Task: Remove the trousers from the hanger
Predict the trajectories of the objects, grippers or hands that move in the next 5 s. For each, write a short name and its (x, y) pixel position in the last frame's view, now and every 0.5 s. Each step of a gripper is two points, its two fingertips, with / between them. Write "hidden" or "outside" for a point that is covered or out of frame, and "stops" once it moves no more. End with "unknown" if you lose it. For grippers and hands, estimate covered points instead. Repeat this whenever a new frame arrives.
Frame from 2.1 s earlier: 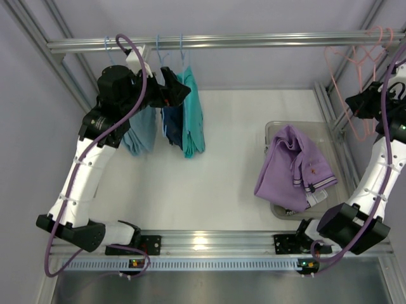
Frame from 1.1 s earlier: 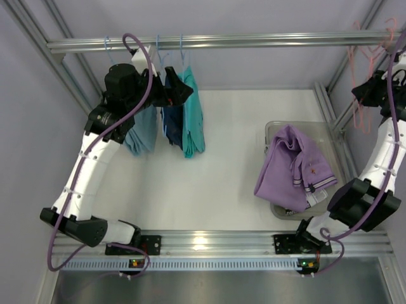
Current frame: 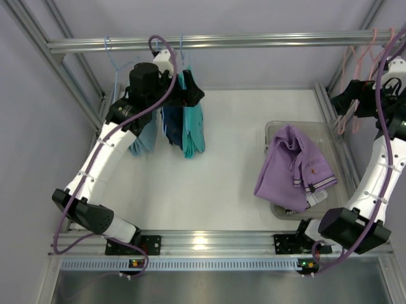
teal trousers: (192, 114) (197, 117) (201, 120) (203, 119) (210, 124) (211, 126) (212, 125) (214, 123) (222, 120) (239, 109) (287, 92)
blue wire hanger: (185, 82) (190, 83) (199, 81) (200, 69) (204, 70) (208, 71) (210, 71) (211, 71) (211, 78) (209, 95) (208, 112)
robot's left gripper: (183, 93)/(203, 94) (198, 92)/(212, 91) (211, 92)/(211, 92) (216, 78)/(216, 78) (221, 76)/(221, 76) (225, 73)/(225, 73) (226, 72)/(226, 72) (227, 73)/(227, 73) (223, 82)/(223, 82) (218, 103)/(218, 103) (216, 120)/(216, 120)
robot's right gripper: (332, 100)/(357, 98) (328, 97)/(353, 93) (315, 108)/(336, 100) (284, 123)/(300, 104) (241, 163)/(252, 141) (227, 163)/(238, 141) (219, 154)/(231, 134) (224, 127)/(228, 122) (236, 118)/(236, 118) (257, 102)/(257, 101) (311, 79)/(312, 78)

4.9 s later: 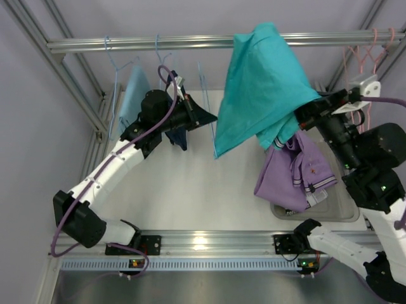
teal trousers: (264, 89) (350, 101) (356, 150) (336, 183) (307, 179) (304, 177) stops
blue wire hanger: (208, 111) (208, 114) (206, 114) (205, 114) (217, 118) (244, 117) (263, 117) (264, 115) (257, 114) (272, 118) (287, 118)
pink wire hanger: (353, 81) hidden hidden (350, 81) (346, 81) (352, 81) (345, 81) (352, 81) (352, 81) (346, 81) (353, 81)
robot's left gripper: (216, 118)/(216, 118) (216, 121)/(216, 121) (214, 122)/(214, 122) (212, 121)/(213, 121) (222, 129)/(222, 129) (251, 133)/(251, 134) (271, 128)/(271, 128) (275, 128)/(275, 128) (274, 125)/(278, 125) (258, 115)/(279, 118) (223, 89)/(243, 95)
robot's right gripper: (291, 87)/(292, 86) (376, 100)/(378, 99) outside (356, 165)/(357, 165) (308, 145)/(322, 145) (301, 143)/(333, 132) (263, 145)/(280, 134) (264, 139)/(272, 134) (267, 135)/(268, 135) (281, 136)/(281, 136) (299, 139)/(300, 139)

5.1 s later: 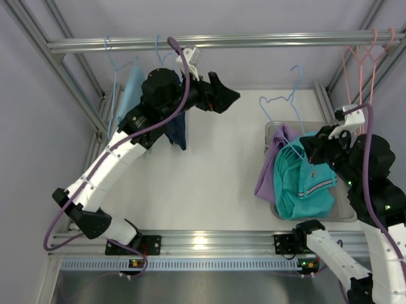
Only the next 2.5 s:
blue wire hanger: (290, 118) (317, 94) (324, 80) (327, 81) (325, 81) (321, 81)
robot's left gripper: (219, 89)/(239, 95) (209, 95)/(230, 102) (187, 88)/(208, 92) (160, 91)/(182, 92) (131, 101)/(156, 101) (91, 125)/(122, 123)
robot's right gripper: (302, 137)/(302, 137) (329, 113)/(330, 113) (335, 90)/(336, 90) (333, 103)/(333, 103) (314, 115)/(341, 109) (304, 131)/(331, 125)

